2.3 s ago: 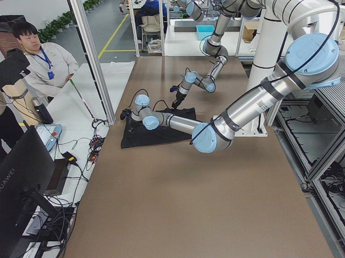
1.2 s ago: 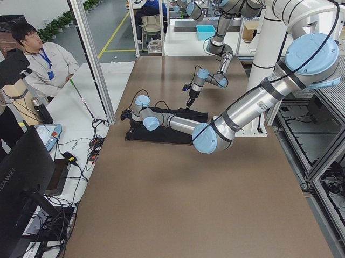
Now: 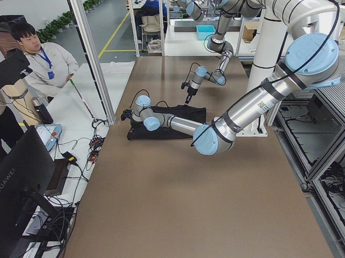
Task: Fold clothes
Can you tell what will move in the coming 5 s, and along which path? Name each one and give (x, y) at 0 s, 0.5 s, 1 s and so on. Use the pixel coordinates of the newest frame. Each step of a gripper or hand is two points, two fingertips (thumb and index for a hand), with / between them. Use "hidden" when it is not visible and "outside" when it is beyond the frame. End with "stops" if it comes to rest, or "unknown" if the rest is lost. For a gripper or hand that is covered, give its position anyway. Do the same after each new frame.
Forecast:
left gripper: (129, 140)/(128, 138) (129, 140)/(128, 139) (129, 141)/(128, 139) (130, 141)/(128, 140) (130, 142)/(128, 140) (131, 142)/(129, 141) (131, 142)/(129, 141) (131, 143)/(130, 142) (132, 143)/(130, 142) (134, 142)/(132, 141) (149, 135)/(147, 133)
right gripper: (185, 105)/(187, 106) (184, 106)/(186, 106) (193, 107)/(197, 108) (197, 109)/(202, 110) (199, 110)/(203, 111) (199, 109)/(202, 110) (198, 108)/(201, 108) (201, 103)/(203, 104) (201, 102)/(206, 104) (200, 101)/(207, 105) (194, 101)/(198, 103)

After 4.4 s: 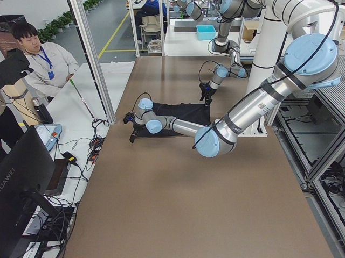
left gripper: (132, 143)/(130, 142) (147, 136)/(146, 134) (167, 133)/(164, 131) (194, 140)/(192, 138) (205, 138)/(203, 136) (213, 135)/(211, 132) (212, 134)/(211, 131) (212, 133)/(210, 130) stops
right gripper: (201, 101)/(208, 105) (195, 101)/(199, 103) (191, 101)/(193, 102) (190, 100)/(192, 101) (190, 100)/(192, 101) (190, 100)/(192, 101) (190, 100)/(192, 101) (190, 100)/(192, 101) (190, 101)/(192, 102) (189, 103)/(191, 104) (191, 104)/(193, 105)

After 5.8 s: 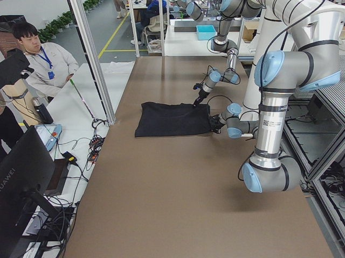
black garment: (173, 120) (173, 120) (173, 119) (174, 119) (181, 117) (177, 117) (173, 117) (170, 118) (168, 119) stops
left gripper: (211, 132)/(210, 130) (211, 132)/(210, 130) (211, 129)/(209, 128) (210, 127)/(209, 125) (219, 118)/(218, 116) (203, 110)/(201, 108) (182, 106)/(180, 105) (163, 114)/(161, 113) (151, 124)/(150, 122) stops
right gripper: (193, 105)/(195, 106) (195, 105)/(196, 106) (196, 104)/(197, 105) (197, 101)/(198, 102) (206, 97)/(207, 98) (195, 89)/(196, 90) (182, 87)/(184, 88) (170, 94)/(172, 95) (164, 102)/(166, 103) (169, 102)/(171, 103) (173, 103)/(175, 104)

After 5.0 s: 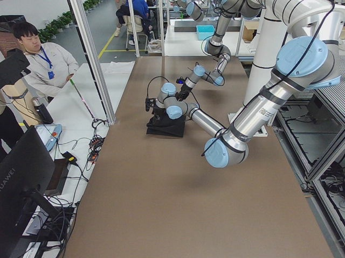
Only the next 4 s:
green-handled reacher tool: (84, 102) (84, 102) (84, 102) (84, 102) (84, 102) (79, 102) (74, 102) (72, 103) (71, 103)
left gripper: (150, 126)/(148, 124) (152, 126)/(150, 124) (155, 126)/(151, 124) (157, 126)/(153, 124) (158, 127)/(155, 125) (155, 154)/(152, 152) (152, 182)/(149, 180) (151, 211)/(148, 208) (151, 237)/(147, 234)
right gripper: (174, 103)/(176, 104) (166, 102)/(168, 104) (158, 102)/(160, 103) (151, 102)/(153, 103) (150, 101)/(152, 102) (157, 90)/(159, 90) (164, 77)/(167, 77) (169, 64)/(172, 64) (174, 53)/(177, 53)
hand on the left: outside outside outside outside (54, 77)/(57, 82) (53, 80)/(55, 85) (52, 84)/(53, 89) (54, 87)/(54, 92) (55, 90)/(56, 94)

